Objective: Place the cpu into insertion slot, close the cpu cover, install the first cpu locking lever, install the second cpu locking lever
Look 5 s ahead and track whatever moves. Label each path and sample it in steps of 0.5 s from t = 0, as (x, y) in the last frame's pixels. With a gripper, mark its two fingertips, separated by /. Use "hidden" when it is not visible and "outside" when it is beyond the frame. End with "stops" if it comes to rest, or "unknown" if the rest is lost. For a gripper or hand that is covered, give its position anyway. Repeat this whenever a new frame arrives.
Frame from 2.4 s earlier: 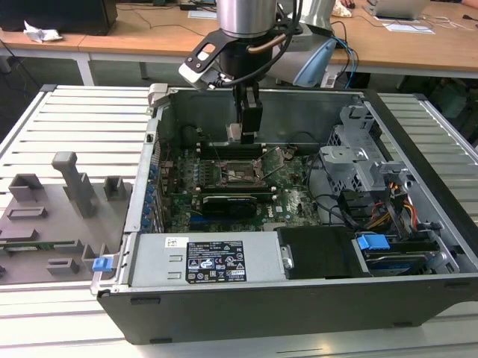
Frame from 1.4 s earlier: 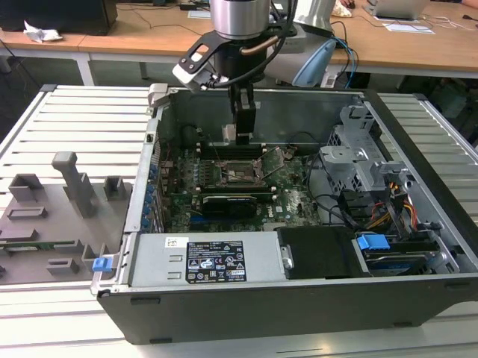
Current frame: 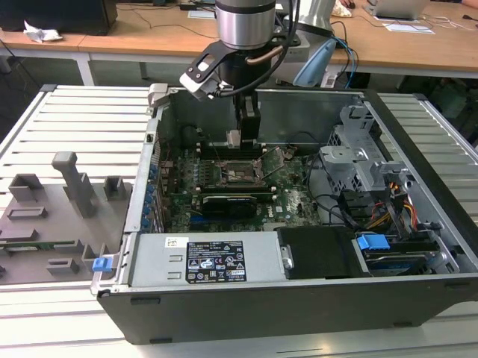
silver CPU chip: (240, 139) (240, 139) (240, 140) (240, 141) (240, 142) (241, 144) (241, 146) (241, 149) (240, 153) (240, 156) (240, 162)
gripper: (246, 151)/(243, 134) (246, 151)/(243, 135) (246, 152)/(243, 136) (246, 152)/(243, 136) (246, 153)/(243, 136) (246, 154)/(243, 138) (247, 158)/(244, 142) (247, 160)/(245, 144) (245, 166)/(243, 150) (244, 168)/(243, 152) (244, 174)/(242, 158)

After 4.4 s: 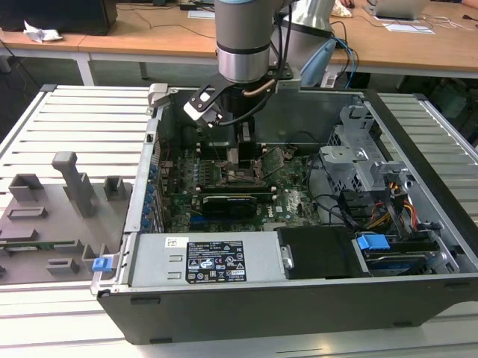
silver CPU chip: (240, 155) (240, 162) (240, 163) (240, 165) (240, 166) stops
gripper: (245, 167)/(243, 152) (244, 173)/(242, 157) (244, 175)/(242, 160) (244, 176)/(242, 160) (244, 178)/(242, 162) (244, 178)/(242, 163) stops

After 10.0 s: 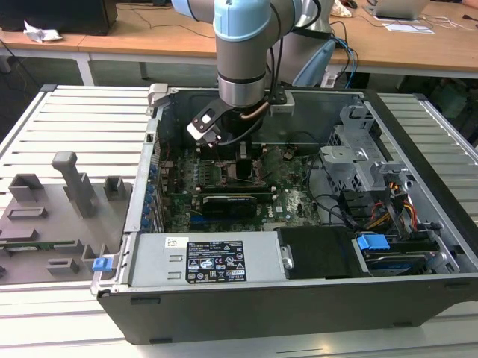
gripper: (243, 182)/(242, 165) (243, 181)/(242, 164) (243, 179)/(242, 162) (243, 176)/(242, 161) (243, 170)/(243, 166) (243, 168)/(243, 167) stops

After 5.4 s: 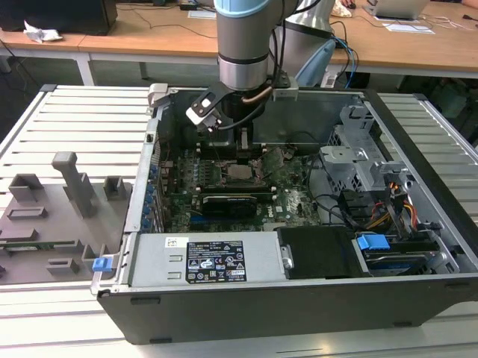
gripper: (243, 165)/(243, 164) (244, 161)/(244, 160) (244, 159)/(244, 158) (244, 157)/(244, 156) (244, 155)/(244, 155) (244, 153)/(244, 153) (244, 152)/(244, 152) (245, 150)/(245, 150) (246, 150)/(246, 149) (249, 149)/(249, 149) (251, 149)/(251, 149)

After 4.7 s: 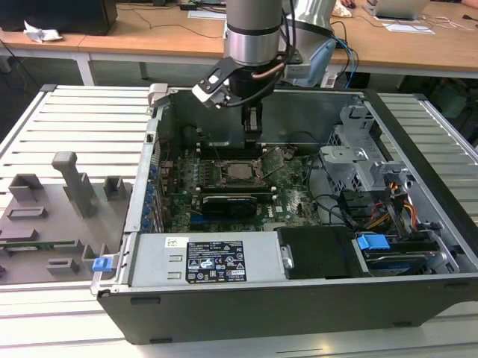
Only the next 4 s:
gripper: (250, 149)/(250, 149) (252, 149)/(252, 149) (254, 149)/(254, 149) (256, 149)/(256, 149) (258, 149)/(258, 149) (260, 149)/(260, 149) (263, 149)/(263, 149) (265, 149)/(265, 149) (267, 149)/(267, 149)

